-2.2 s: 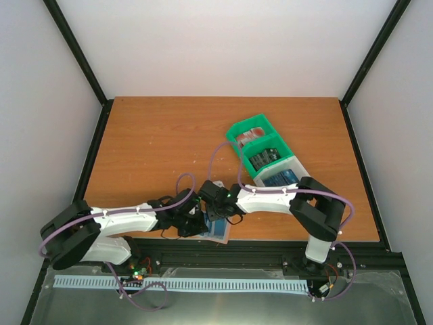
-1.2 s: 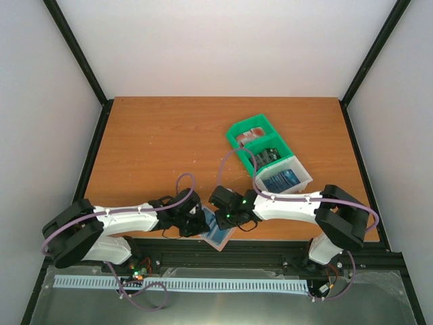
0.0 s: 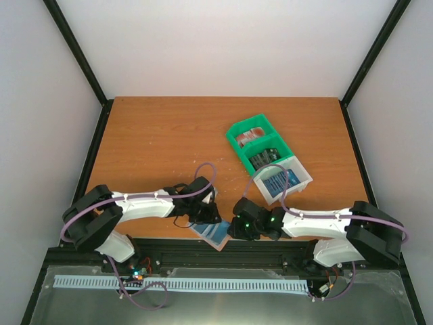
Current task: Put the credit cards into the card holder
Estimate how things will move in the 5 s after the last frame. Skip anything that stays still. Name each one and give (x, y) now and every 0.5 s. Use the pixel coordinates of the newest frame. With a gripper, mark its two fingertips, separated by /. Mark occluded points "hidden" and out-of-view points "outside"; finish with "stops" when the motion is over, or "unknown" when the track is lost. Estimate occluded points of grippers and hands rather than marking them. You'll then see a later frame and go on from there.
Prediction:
pink card holder: (211, 229) (209, 230) (209, 230) (209, 230) (210, 229) (217, 221) (220, 216) stops
blue credit card: (221, 232) (220, 232) (220, 232) hidden hidden (229, 218) (230, 216) stops
robot's left gripper: (215, 220)/(221, 220) (215, 222)/(220, 222) (210, 204)/(223, 204) (178, 176)/(194, 170) (177, 184)/(192, 179) (178, 193)/(193, 188) (185, 207)/(202, 204) (194, 205)/(210, 204) (198, 201)/(204, 202) stops
robot's right gripper: (228, 231)/(234, 232) (228, 228)/(233, 228) (227, 221)/(236, 220) (205, 239)/(219, 228) (208, 245)/(218, 233) (217, 233)/(225, 225) (215, 219)/(227, 212) (245, 215)/(258, 216) (240, 217)/(250, 220) (230, 196)/(242, 197) (229, 200)/(240, 199)

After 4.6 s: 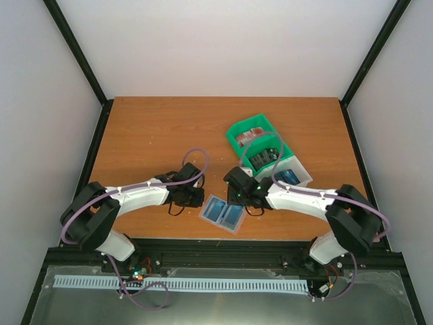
pink card holder: (223, 213) (223, 213) (223, 214) (224, 214) (229, 215) (234, 217) stops
robot's left gripper: (200, 201)/(201, 201) (201, 200)/(201, 200) (201, 201)/(201, 201) (202, 199)/(202, 199) (212, 200)/(213, 200) (226, 203)/(226, 203) (232, 214)/(238, 213) (233, 211)/(242, 211) (236, 222)/(244, 221) (237, 222)/(243, 222) (235, 218)/(242, 217)
robot's right gripper: (229, 195)/(241, 196) (229, 200)/(239, 199) (228, 204)/(235, 204) (231, 200)/(240, 200) (247, 216)/(255, 217) (251, 222)/(255, 223) (246, 219)/(249, 220) (251, 218)/(257, 218) (258, 214)/(266, 215) (247, 216)/(255, 216) (242, 214)/(249, 214)

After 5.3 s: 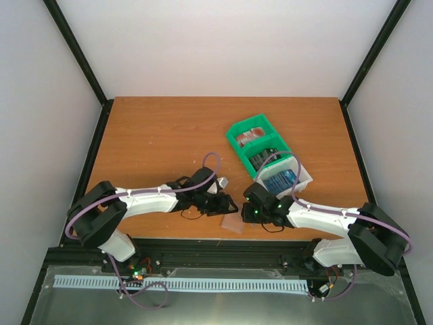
pink card holder: (234, 219) (234, 217) (234, 217) (235, 216) (237, 206) (238, 179) (235, 165) (236, 167) (237, 169) (237, 172) (229, 173)
robot's left gripper: (227, 212)/(238, 211) (225, 217)/(235, 215) (226, 220)/(232, 217) (229, 217)/(231, 216) (231, 206)/(233, 206) (229, 172)/(230, 174) (224, 170)/(225, 172) (224, 170)/(224, 173) (223, 172)/(223, 174) (215, 155)/(226, 179) (192, 172)/(208, 167)
robot's right gripper: (242, 214)/(247, 214) (241, 213)/(244, 214) (239, 213)/(242, 213) (240, 214)/(246, 214) (245, 199)/(258, 201) (246, 167)/(264, 160) (240, 180)/(248, 159) (238, 180)/(249, 154) (237, 184)/(246, 157) (236, 178)/(237, 174) (229, 175)/(230, 172)

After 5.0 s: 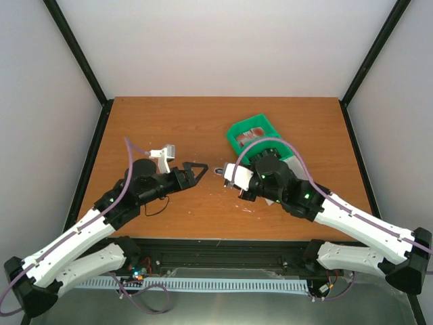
pink card holder: (229, 173) (216, 181) (217, 177) (219, 172) (214, 181) (209, 193) (213, 202) (217, 203) stops
robot's left gripper: (192, 172)/(207, 166) (202, 179)/(209, 165) (205, 186)/(211, 170) (206, 185)/(212, 168) (211, 176)/(212, 173) (205, 186)/(206, 185) (214, 196)/(215, 196) (215, 197)/(217, 197) (215, 197)/(216, 197) (215, 197)/(216, 196) (210, 198)/(219, 196)
robot's right gripper: (228, 175)/(229, 172) (216, 184)/(217, 181) (217, 175)/(218, 172) (221, 174)/(222, 171) (217, 185)/(218, 182) (218, 193)/(235, 175) (243, 199)/(260, 199) (236, 207)/(247, 209) (232, 204)/(239, 205) (232, 204)/(235, 204) (232, 203)/(233, 203)

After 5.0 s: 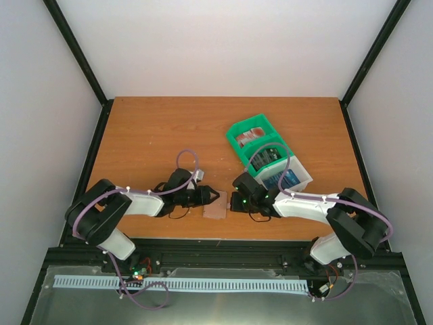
robot's left gripper: (210, 198)/(219, 195) (200, 201)/(212, 197) (205, 204)/(211, 202) stops
robot's right gripper: (233, 203)/(233, 203) (236, 199)/(236, 199) (227, 197)/(227, 197) (222, 199)/(222, 199) (222, 201)/(223, 201) (222, 201)/(222, 201) (220, 200)/(221, 200) (220, 201)/(220, 201) (217, 201)/(217, 201) (217, 203)/(218, 203) (217, 205)/(217, 205)

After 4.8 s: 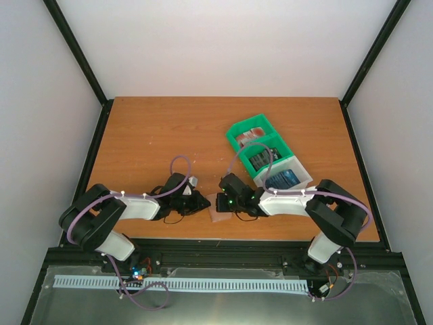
robot's right gripper: (216, 204)/(217, 204) (218, 206)/(219, 206) (216, 205)/(218, 205) (221, 202)/(226, 202) (224, 201)/(228, 201) (224, 202)/(227, 202) (223, 204)/(225, 204) (224, 204)/(224, 204) (224, 204)/(224, 204) (221, 208)/(222, 208) (222, 209)/(222, 209)

